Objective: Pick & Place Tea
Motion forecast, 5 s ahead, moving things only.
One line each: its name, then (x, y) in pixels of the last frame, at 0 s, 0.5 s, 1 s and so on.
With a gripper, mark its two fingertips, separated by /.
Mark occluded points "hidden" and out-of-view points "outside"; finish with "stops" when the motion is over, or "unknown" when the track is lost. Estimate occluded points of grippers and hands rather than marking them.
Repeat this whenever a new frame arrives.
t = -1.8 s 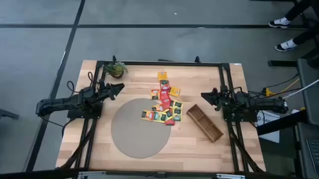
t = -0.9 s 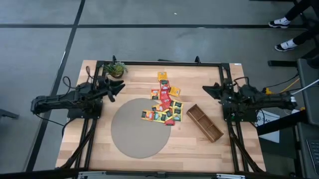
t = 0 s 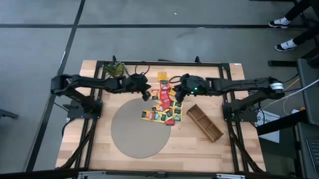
robot's left gripper: (151, 87)/(151, 87) (155, 91)/(155, 91) (154, 95)/(154, 95) (154, 88)/(154, 88) (152, 89)/(152, 89) (153, 91)/(153, 91) (153, 92)/(153, 92) (154, 92)/(154, 92) (151, 86)/(152, 88) (148, 88)/(149, 92) (149, 90)/(149, 91)
robot's right gripper: (172, 90)/(174, 88) (163, 98)/(165, 96) (161, 97)/(163, 96) (163, 97)/(165, 96) (161, 95)/(163, 94) (160, 95)/(163, 95) (158, 95)/(161, 95) (160, 96)/(160, 96) (160, 94)/(160, 94) (154, 92)/(154, 92) (155, 92)/(155, 92)

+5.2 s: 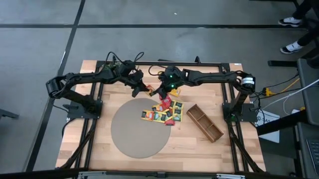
orange and yellow tea packet: (151, 91) (146, 73) (147, 59) (153, 60) (155, 61) (156, 63) (173, 84) (189, 102) (202, 112) (207, 118) (206, 119)
robot's left gripper: (149, 90)/(149, 90) (146, 72)/(146, 72) (149, 60)/(149, 61) (152, 60)/(152, 60) (154, 63)/(154, 63) (155, 65)/(155, 65) (155, 66)/(153, 68) stops
robot's right gripper: (156, 92)/(156, 92) (163, 85)/(164, 84) (162, 69)/(163, 67) (161, 68)/(162, 66) (161, 67)/(162, 66) (161, 67)/(161, 67) (172, 81)/(172, 81) (198, 108)/(198, 108) (211, 117)/(212, 117) stops

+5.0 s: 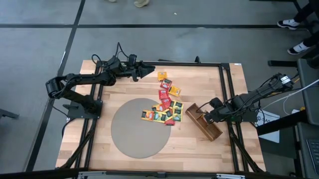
robot's left gripper: (155, 67)/(154, 69) (155, 67)/(154, 69) (156, 80)/(156, 82) (150, 102)/(151, 103) (142, 108)/(144, 108) (139, 114)/(141, 114) (138, 118)/(139, 118) (137, 116)/(140, 115) (142, 118)/(145, 117) (143, 117)/(143, 117) (143, 121)/(143, 121)
robot's right gripper: (211, 116)/(211, 116) (209, 117)/(211, 116) (197, 115)/(200, 114) (178, 118)/(180, 116) (163, 118)/(163, 117) (152, 114)/(153, 114) stops

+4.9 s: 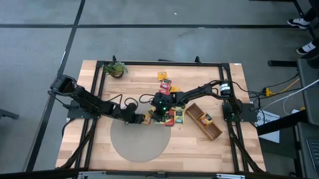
orange and yellow tea packet: (145, 119) (145, 121) (147, 114) (148, 114) (149, 114) (151, 114) (155, 113) (160, 112) (188, 123) (198, 124) (196, 118)
robot's left gripper: (144, 120)/(144, 120) (141, 122)/(141, 122) (142, 114)/(142, 114) (142, 114)/(142, 114) (143, 115)/(143, 115) (144, 114)/(144, 114) (144, 113)/(144, 114) (140, 110)/(140, 113) (139, 102)/(140, 105) (139, 99)/(140, 102) (143, 99)/(143, 102)
robot's right gripper: (152, 118)/(152, 117) (149, 113)/(149, 112) (148, 113)/(148, 110) (146, 111)/(146, 107) (146, 110)/(146, 106) (146, 109)/(146, 107) (146, 109)/(146, 108) (162, 106)/(162, 106) (189, 120)/(189, 120) (203, 117)/(203, 117) (198, 109)/(198, 109)

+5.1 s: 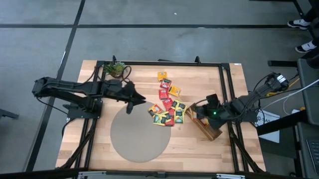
orange and yellow tea packet: (196, 116) (186, 107) (177, 98) (168, 89) (169, 89) (165, 97) (157, 110) (159, 110) (159, 111) (159, 114) (159, 114)
robot's left gripper: (147, 99)/(147, 101) (165, 97)/(164, 98) (168, 93)/(167, 94) (168, 94)/(166, 95) (167, 94)/(167, 95) (160, 104)/(160, 104) (151, 114)/(151, 114) (154, 113)/(154, 113) (153, 115)/(153, 115) stops
robot's right gripper: (195, 106)/(195, 106) (186, 92)/(186, 92) (181, 85)/(181, 85) (174, 83)/(174, 83) (174, 83)/(174, 83) (170, 95)/(172, 93) (168, 106)/(169, 104) (164, 108)/(165, 107) (164, 107)/(165, 106) (160, 109)/(161, 108) (161, 110)/(161, 110)

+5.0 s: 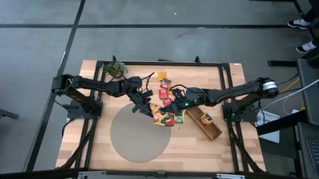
orange and yellow tea packet: (159, 114) (166, 117) (190, 121) (204, 121) (204, 120) (204, 120) (204, 120) (204, 122) (204, 121) (204, 120) (203, 119)
robot's right gripper: (161, 110)/(161, 110) (169, 112)/(169, 112) (193, 117)/(193, 117) (209, 115)/(209, 115) (209, 115)/(209, 115) (208, 114)/(209, 113) (208, 114)/(209, 114) (207, 118)/(209, 118) (207, 127)/(211, 127) (206, 126)/(210, 126) (206, 124)/(208, 123)

